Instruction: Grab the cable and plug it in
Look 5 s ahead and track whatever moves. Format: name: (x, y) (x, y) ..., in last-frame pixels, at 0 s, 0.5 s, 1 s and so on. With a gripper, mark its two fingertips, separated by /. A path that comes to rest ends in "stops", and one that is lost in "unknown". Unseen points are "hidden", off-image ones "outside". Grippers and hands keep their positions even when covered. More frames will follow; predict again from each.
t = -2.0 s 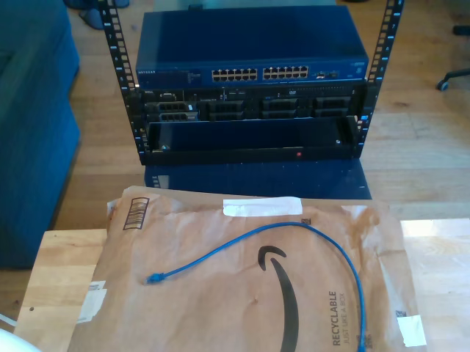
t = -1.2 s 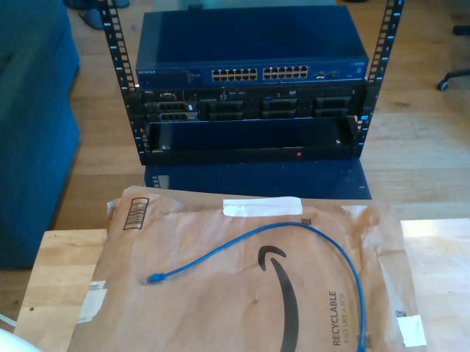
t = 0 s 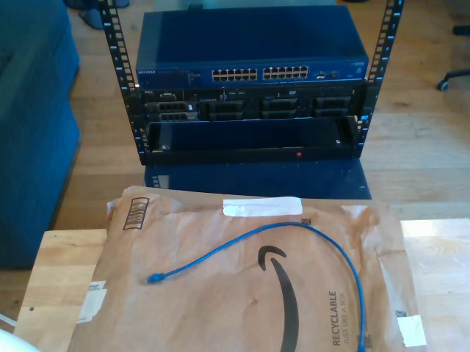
blue ethernet cable: (278, 264) (278, 264) (278, 264) (278, 264) (278, 264) (278, 264) (278, 264) (278, 264) (302, 263) (360, 258) (345, 280)
robot's left gripper: outside outside outside outside (21, 338)/(37, 286) (70, 322)/(83, 278) (75, 319)/(86, 275) (76, 317)/(86, 275) (109, 285)/(119, 245) (190, 234)/(197, 197) (205, 232)/(212, 194)
robot's right gripper: outside outside outside outside (356, 245)/(379, 293) (223, 231)/(237, 272) (181, 252)/(194, 289) (178, 259)/(186, 283) (189, 249)/(190, 253) (285, 219)/(286, 223) (308, 219)/(315, 261)

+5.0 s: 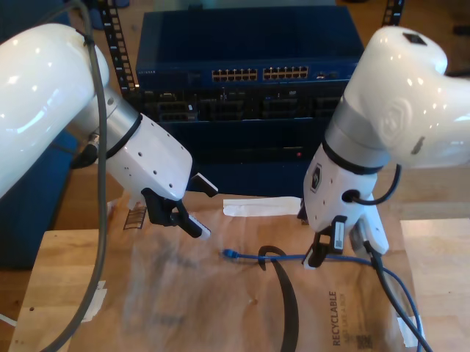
blue ethernet cable: (345, 280) (345, 280) (345, 280) (345, 280) (345, 280) (345, 282) (350, 280) (348, 280) (342, 275) (342, 256) (337, 244)
robot's left gripper: (205, 232)/(212, 194) (185, 239)/(191, 202) (182, 250)/(188, 213) (157, 255)/(164, 219) (157, 259)/(164, 223) (157, 259)/(163, 223) (157, 260)/(164, 224) (172, 252)/(179, 217) (187, 203)/(197, 166) (224, 150)/(232, 112) (228, 151)/(236, 118)
robot's right gripper: (308, 219)/(315, 261) (278, 199)/(279, 240) (247, 229)/(246, 267) (262, 239)/(257, 274) (266, 254)/(262, 284) (270, 256)/(268, 269) (278, 237)/(278, 240) (293, 248)/(294, 251) (315, 220)/(315, 223) (304, 199)/(305, 202) (309, 182)/(310, 185)

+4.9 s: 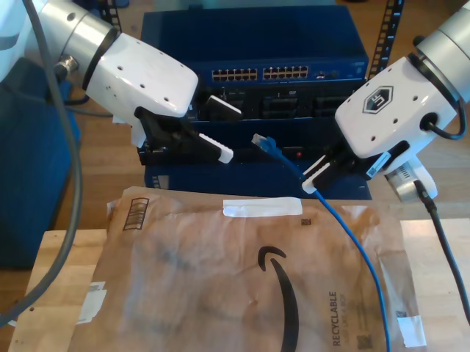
blue ethernet cable: (339, 244) (332, 243) (330, 243) (329, 244) (328, 244) (328, 245) (320, 245) (307, 235) (299, 232) stops
robot's left gripper: (225, 152)/(233, 117) (235, 150)/(245, 122) (243, 150)/(249, 133) (244, 148)/(249, 135) (246, 146)/(249, 136) (248, 146)/(249, 141) (247, 151)/(248, 147) (229, 144)/(231, 143) (200, 144)/(204, 144) (190, 138)/(194, 139) (188, 144)/(193, 145)
robot's right gripper: (309, 182)/(311, 185) (301, 179)/(303, 183) (300, 180)/(301, 183) (300, 180)/(301, 183) (300, 181)/(301, 184) (297, 180)/(298, 183) (292, 151)/(308, 188) (327, 107)/(327, 166) (316, 76)/(307, 143) (251, 103)/(253, 177) (214, 111)/(221, 186)

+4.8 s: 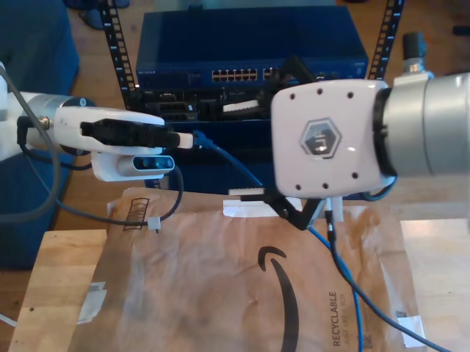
blue ethernet cable: (297, 231) (296, 233) (295, 235) (294, 236) (295, 236) (301, 235) (305, 234) (322, 226) (349, 216) (352, 212) (355, 209)
robot's left gripper: (189, 144)/(194, 144) (186, 146)/(192, 146) (187, 151)/(193, 152) (187, 151)/(192, 152) (187, 151)/(192, 152) (188, 152)/(193, 153) (188, 153)/(193, 154) (146, 137)/(190, 144) (49, 155)/(83, 150) outside outside
robot's right gripper: (232, 115)/(239, 189) (213, 123)/(220, 193) (210, 132)/(213, 181) (209, 139)/(211, 172) (209, 145)/(211, 167) (209, 146)/(210, 164) (209, 148)/(210, 162) (224, 124)/(223, 132) (291, 84)/(290, 90) (284, 115)/(285, 120) (278, 103)/(279, 108)

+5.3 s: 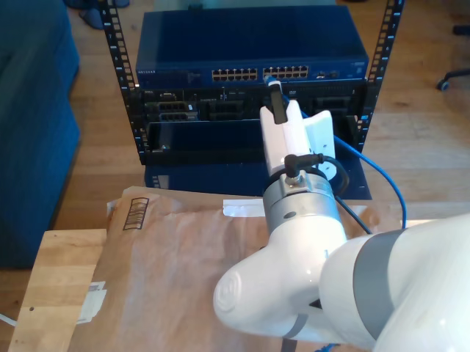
blue ethernet cable: (356, 207) (362, 205) (363, 202) (366, 205) (353, 206) (353, 203) (356, 205) (358, 208) (361, 210) (359, 211) (357, 212)
robot's right gripper: (273, 92)/(274, 97) (286, 86)/(287, 91) (289, 81)/(290, 86) (291, 90)/(292, 95) (270, 94)/(271, 99) (278, 89)/(279, 94) (284, 87)/(285, 93) (284, 88)/(285, 93) (285, 98)/(287, 103) (306, 80)/(306, 85) (299, 89)/(298, 94)

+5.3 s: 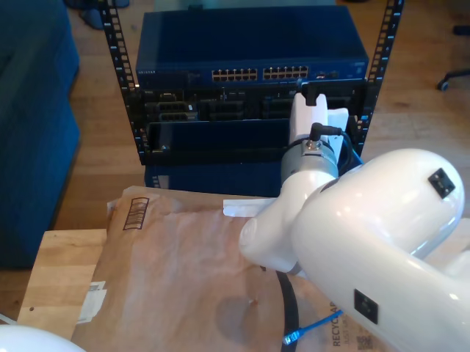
blue ethernet cable: (356, 213) (351, 206) (349, 199) (348, 193) (349, 191) stops
robot's right gripper: (305, 91)/(305, 96) (307, 86)/(306, 90) (307, 83)/(307, 87) (310, 80)/(309, 84) (310, 82)/(310, 86) (312, 81)/(311, 85) (311, 84)/(310, 87) (308, 82)/(308, 85) stops

